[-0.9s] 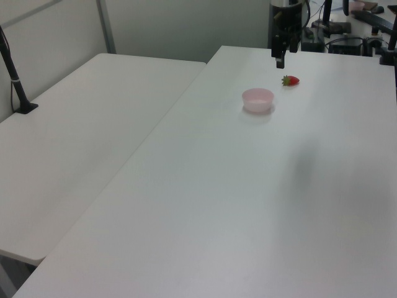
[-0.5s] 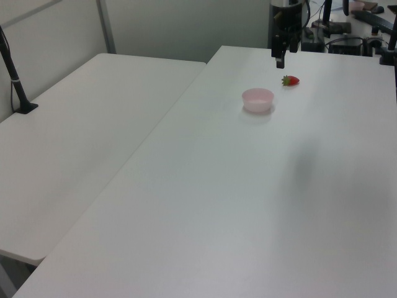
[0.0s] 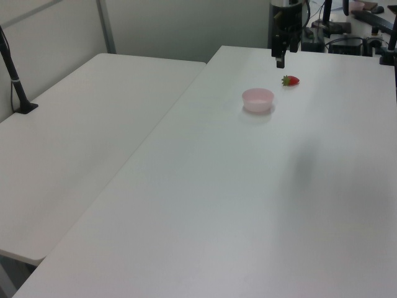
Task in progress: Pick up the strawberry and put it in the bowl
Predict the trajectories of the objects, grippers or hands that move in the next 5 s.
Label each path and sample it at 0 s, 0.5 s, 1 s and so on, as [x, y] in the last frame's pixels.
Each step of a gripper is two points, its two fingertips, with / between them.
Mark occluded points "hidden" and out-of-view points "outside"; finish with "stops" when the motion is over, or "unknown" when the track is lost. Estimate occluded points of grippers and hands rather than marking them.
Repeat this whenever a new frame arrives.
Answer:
red strawberry: [290, 81] [290, 81] [290, 81] [290, 81] [290, 81] [290, 81] [290, 80] [287, 76] [271, 74] [258, 87] [263, 98]
gripper: [293, 53]/[281, 68] [297, 48]/[286, 62] [297, 40]/[287, 53] [296, 47]/[288, 59] [297, 54]/[296, 64] [290, 65]/[290, 76] [289, 76]/[288, 87] [287, 75]/[286, 81] [270, 69]/[266, 74] [251, 87]/[245, 92] [262, 70]/[252, 80]

